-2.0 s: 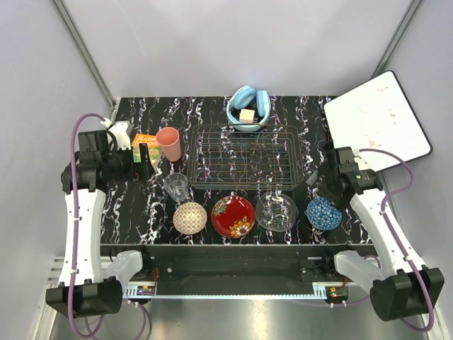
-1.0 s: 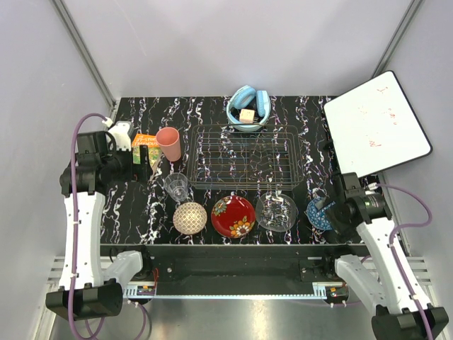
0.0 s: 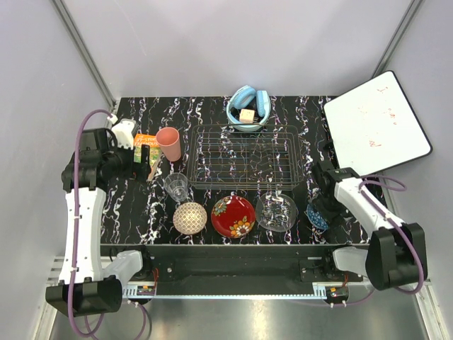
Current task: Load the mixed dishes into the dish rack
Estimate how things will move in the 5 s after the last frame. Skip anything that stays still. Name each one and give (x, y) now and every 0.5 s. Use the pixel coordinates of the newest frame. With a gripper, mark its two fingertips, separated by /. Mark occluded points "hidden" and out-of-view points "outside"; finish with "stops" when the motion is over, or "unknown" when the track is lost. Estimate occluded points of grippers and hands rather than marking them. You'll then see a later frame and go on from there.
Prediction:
blue patterned bowl: (323, 214) (314, 201) (313, 195) (312, 181) (321, 181) hidden hidden (283, 142) (282, 144) hidden (282, 144)
robot's left gripper: (124, 164)/(150, 169) (124, 166)/(150, 171) (123, 166)/(149, 171) (122, 166)/(149, 170) (122, 162)/(148, 167) (121, 162)/(148, 167) (120, 167)/(148, 171) (121, 169)/(148, 173) (122, 170)/(149, 175) (126, 176)/(151, 187) (163, 202)/(175, 226)
robot's right gripper: (316, 212)/(330, 229) (320, 195)/(332, 211) (320, 192)/(331, 207) (322, 195)/(322, 195) (337, 194)/(337, 194) (323, 146)/(323, 146) (303, 137)/(303, 137) (295, 142)/(295, 142) (288, 145)/(293, 144) (276, 142)/(295, 141) (297, 148)/(322, 156)

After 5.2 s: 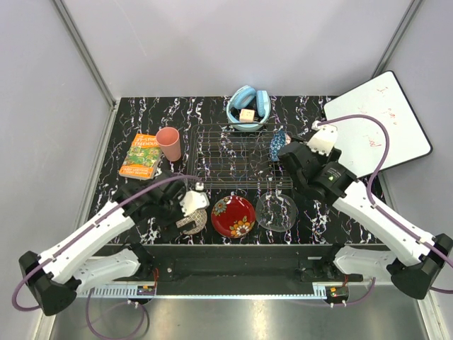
beige patterned bowl: (190, 218) hidden hidden hidden hidden (269, 149) (283, 159) (291, 164) (286, 166) stops
robot's left gripper: (170, 209)/(178, 234) (181, 220)/(183, 245) (190, 223)/(192, 235) (190, 224)/(190, 225) (224, 174)/(225, 175) (277, 146)/(277, 146) (298, 148)/(298, 148) (298, 158)/(299, 157) (291, 157)/(292, 157) (289, 166)/(291, 164) (288, 174)/(300, 165)
robot's right gripper: (295, 155)/(321, 163) (296, 160)/(321, 169) (302, 158)/(326, 168) (306, 158)/(330, 168) (318, 162)/(340, 176) (332, 161)/(352, 176) (326, 160)/(347, 174) (327, 163)/(348, 176) (324, 162)/(345, 176) (319, 164)/(341, 177) (317, 165)/(338, 178)

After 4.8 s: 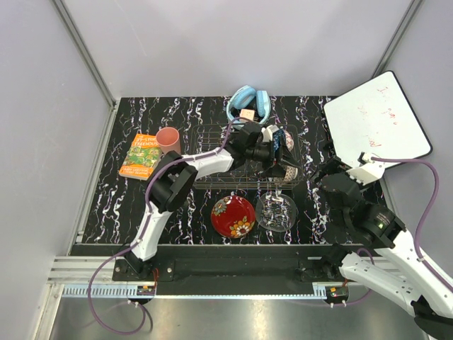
robot's left gripper: (289, 175)/(299, 165) (278, 162)/(291, 158) (211, 126)/(225, 128) (190, 143)/(206, 147) (187, 148)/(204, 153) (187, 150)/(204, 155) (182, 148)/(200, 155) (164, 147)/(186, 156) (159, 145)/(182, 155) stops
robot's right gripper: (318, 165)/(340, 177) (311, 166)/(333, 177) (307, 163)/(316, 168) (296, 164)/(300, 166) (292, 164)/(296, 165) (286, 160)/(291, 163) (300, 164)/(314, 171) (289, 214)/(303, 223) (287, 222)/(301, 231) (290, 223)/(300, 231) (285, 217)/(294, 225)

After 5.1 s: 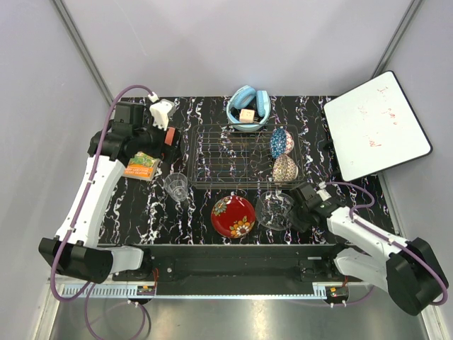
clear glass plate: (275, 210) (270, 208) (265, 203) (257, 176) (252, 132) (256, 121) (254, 128) (253, 130) (256, 130) (261, 135) (258, 143)
robot's left gripper: (158, 144)/(181, 154) (158, 142)/(181, 153) (158, 142)/(181, 153) (158, 142)/(181, 152) (157, 150)/(180, 160) (158, 155)/(180, 165) (162, 153)/(183, 163) (163, 154)/(184, 163) (166, 157)/(187, 165) (171, 159)/(192, 164) (180, 158)/(200, 164)
robot's right gripper: (283, 217)/(291, 225) (282, 221)/(282, 221) (290, 219)/(290, 219) (281, 172)/(281, 172) (272, 129)/(272, 129) (272, 116)/(272, 116) (268, 126)/(268, 126) (270, 124)/(270, 124) (273, 123)/(273, 123) (274, 128)/(274, 128) (271, 138)/(271, 138)

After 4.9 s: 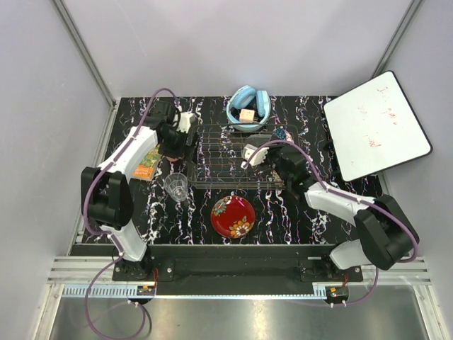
red floral plate: (233, 217) (233, 217) (233, 217) (233, 217) (233, 217) (233, 217) (233, 217) (230, 217) (227, 218) (235, 210) (238, 193)
robot's left gripper: (176, 158)/(196, 163) (185, 156)/(204, 163) (180, 152)/(200, 161) (173, 150)/(194, 160) (164, 147)/(186, 158) (162, 145)/(184, 156) (160, 144)/(183, 156) (159, 144)/(181, 156) (157, 144)/(180, 156) stops
robot's right gripper: (272, 135)/(272, 135) (269, 140)/(270, 139) (276, 138)/(284, 130) (271, 153)/(294, 140) (252, 189)/(272, 187) (250, 211)/(264, 214) (247, 218)/(258, 220) (248, 221)/(248, 221) (248, 218)/(248, 218) (251, 203)/(251, 203) (251, 181)/(251, 181)

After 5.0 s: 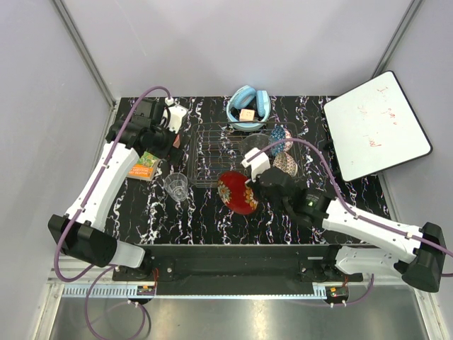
red floral plate: (238, 193) (255, 158) (258, 156) (260, 157) (259, 159) (262, 158) (270, 161) (270, 161) (265, 162) stops
robot's left gripper: (158, 147)/(180, 159) (157, 151)/(180, 163) (158, 152)/(180, 164) (159, 151)/(181, 164) (159, 151)/(181, 163) (162, 150)/(184, 161) (163, 152)/(185, 163) (178, 159)/(199, 167) (195, 165)/(211, 173) (196, 165)/(202, 169) (193, 164)/(199, 167)
robot's right gripper: (251, 181)/(251, 181) (260, 144)/(260, 144) (266, 138)/(266, 138) (262, 150)/(262, 150) (256, 152)/(256, 152) (261, 159)/(261, 159) (270, 163)/(270, 163) (264, 166)/(264, 166) (261, 163)/(261, 163) (259, 156)/(259, 156) (262, 155)/(262, 155)

